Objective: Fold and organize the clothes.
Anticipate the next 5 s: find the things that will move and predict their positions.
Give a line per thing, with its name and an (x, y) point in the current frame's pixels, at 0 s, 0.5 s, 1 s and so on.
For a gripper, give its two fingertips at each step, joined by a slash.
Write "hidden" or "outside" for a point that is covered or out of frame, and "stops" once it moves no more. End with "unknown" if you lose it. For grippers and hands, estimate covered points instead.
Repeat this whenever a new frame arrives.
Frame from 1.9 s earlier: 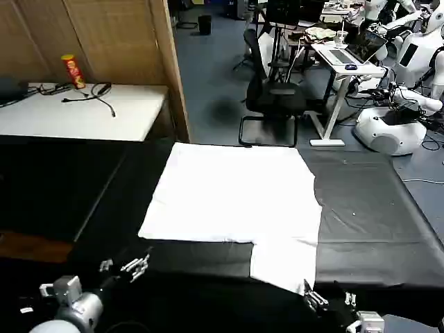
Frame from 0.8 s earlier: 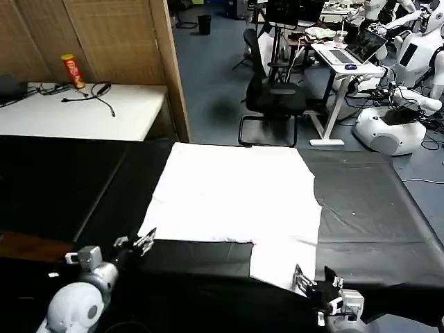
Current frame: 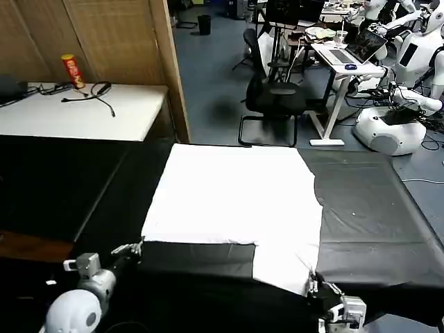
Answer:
white T-shirt: (241, 206) (237, 216) (232, 204) (232, 195) (233, 189) (234, 188) (234, 188) (234, 188) (234, 188) (234, 194) (230, 206)
left gripper: (144, 237)/(141, 239) (131, 239)/(128, 243) (131, 207)/(128, 212) (132, 201)/(131, 206) (137, 196)/(136, 200) (148, 193)/(144, 191) (156, 202)/(136, 199) (156, 210)/(135, 208) (149, 214)/(140, 215) (137, 220)/(134, 223) (126, 225)/(121, 227)
right gripper: (311, 269)/(315, 271) (322, 278)/(325, 280) (308, 228)/(312, 230) (302, 208)/(306, 210) (298, 192)/(302, 195) (292, 192)/(300, 192) (289, 211)/(311, 207) (291, 225)/(313, 222) (299, 230)/(309, 229) (309, 235)/(313, 236) (316, 243)/(321, 244)

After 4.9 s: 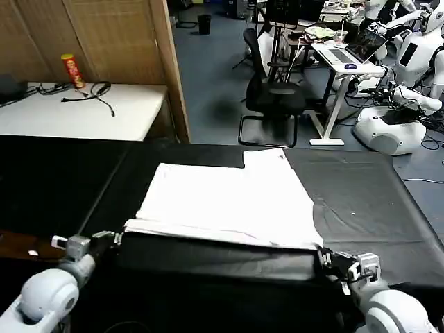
white T-shirt: (230, 205) (230, 210) (230, 215) (230, 216) (230, 216) (230, 216) (230, 216) (230, 216) (229, 216) (227, 221) (226, 225)
left gripper: (126, 228)/(123, 230) (129, 215)/(113, 215) (132, 203)/(103, 199) (152, 177)/(127, 173) (163, 168)/(144, 165) (167, 169)/(153, 167) (165, 169)/(156, 168) (163, 168)/(160, 170) (159, 168)/(156, 171) (146, 181)/(143, 184) (143, 196)/(136, 197)
right gripper: (317, 246)/(321, 247) (309, 234)/(324, 232) (302, 222)/(327, 217) (290, 184)/(315, 180) (283, 168)/(301, 163) (280, 166)/(290, 160) (283, 166)/(290, 161) (286, 166)/(291, 163) (292, 166)/(296, 164) (299, 178)/(302, 177) (302, 194)/(306, 193)

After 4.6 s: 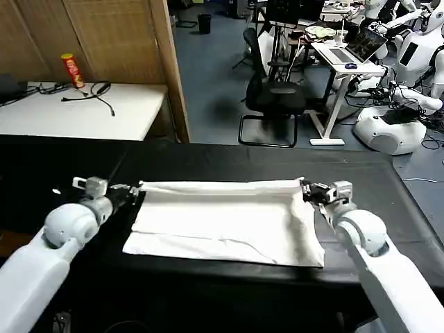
white T-shirt: (226, 223) (226, 226) (226, 229) (226, 232) (226, 232) (226, 232) (227, 230) (229, 228) stops
left gripper: (143, 184)/(140, 187) (142, 198)/(135, 199) (142, 213)/(129, 211) (142, 228)/(123, 223) (148, 215)/(129, 212) (155, 203)/(134, 201) (156, 197)/(135, 195) (155, 193)/(135, 190) (154, 189)/(135, 185) (159, 199)/(135, 195) (160, 210)/(137, 208)
right gripper: (300, 181)/(304, 180) (302, 197)/(307, 196) (303, 214)/(309, 212) (305, 230)/(312, 228) (300, 216)/(315, 215) (295, 201)/(318, 202) (296, 198)/(320, 199) (299, 197)/(323, 198) (301, 196)/(326, 197) (306, 195)/(332, 196) (308, 197)/(334, 198)

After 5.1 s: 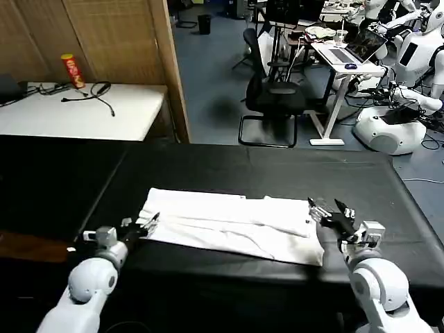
white T-shirt: (230, 225) (210, 223) (190, 221) (178, 220) (194, 221) (202, 222) stops
left gripper: (160, 212)/(138, 211) (139, 209)/(123, 207) (118, 205)/(109, 204) (118, 202)/(113, 201) (186, 201)/(180, 200) (220, 204)/(214, 203) (222, 204)/(211, 201) (210, 200)/(188, 195) (188, 200)/(162, 193) (175, 205)/(149, 199) (173, 207)/(148, 203)
right gripper: (308, 197)/(334, 198) (307, 197)/(333, 199) (305, 198)/(332, 199) (305, 199)/(332, 202) (310, 205)/(337, 208) (309, 207)/(336, 211) (295, 210)/(321, 210) (263, 217)/(287, 210) (232, 218)/(255, 206) (222, 214)/(246, 202) (244, 201)/(268, 193)

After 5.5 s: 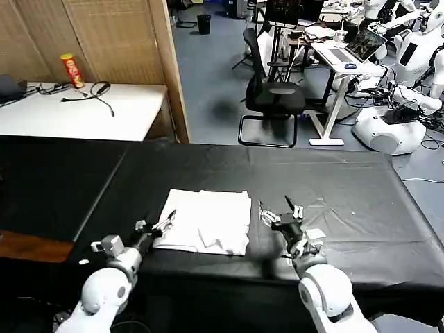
white T-shirt: (204, 222) (204, 222) (201, 221) (176, 214) (152, 207) (139, 204) (167, 212) (179, 215) (190, 216) (209, 216) (228, 217)
left gripper: (176, 209)/(153, 212) (176, 207)/(155, 213) (165, 209)/(159, 213) (166, 201)/(160, 204) (167, 193)/(160, 196) (171, 188)/(162, 188) (188, 190)/(167, 186) (192, 195)/(163, 185) (186, 201)/(154, 192) (180, 207)/(146, 203) (173, 214)/(137, 214)
right gripper: (259, 199)/(285, 195) (262, 200)/(287, 196) (262, 202)/(287, 197) (260, 204)/(285, 200) (258, 207)/(284, 203) (251, 211)/(277, 207) (224, 223)/(248, 217) (215, 226)/(229, 226) (232, 227)/(244, 229) (257, 230)/(278, 229) (282, 234)/(312, 230)

